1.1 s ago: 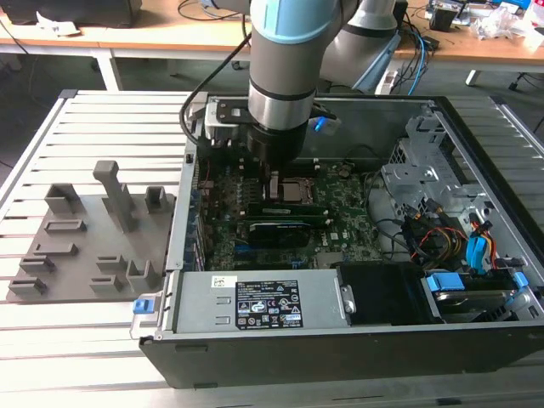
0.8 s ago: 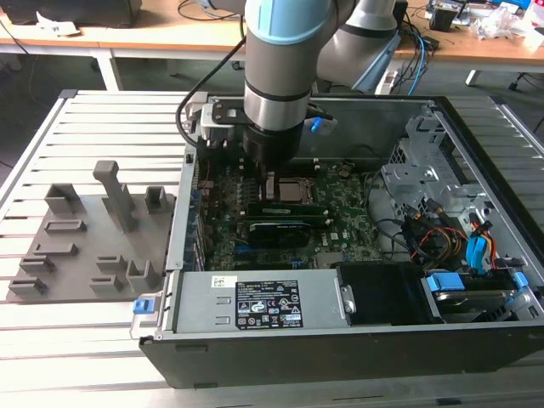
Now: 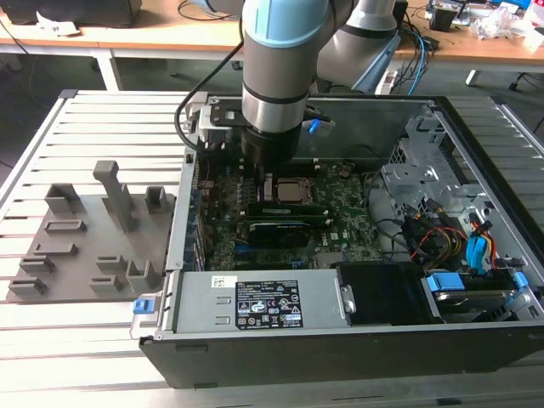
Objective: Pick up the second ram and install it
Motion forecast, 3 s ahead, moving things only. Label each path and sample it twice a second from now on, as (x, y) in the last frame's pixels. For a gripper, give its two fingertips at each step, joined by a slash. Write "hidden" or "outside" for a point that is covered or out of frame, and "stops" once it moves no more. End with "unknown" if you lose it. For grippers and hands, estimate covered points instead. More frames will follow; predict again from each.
gripper: (260, 210)/(260, 210) (260, 210)/(260, 211) (260, 211)/(260, 211) (259, 212)/(259, 212) (259, 213)/(259, 214) (259, 214)/(259, 214) (277, 210)/(277, 211)

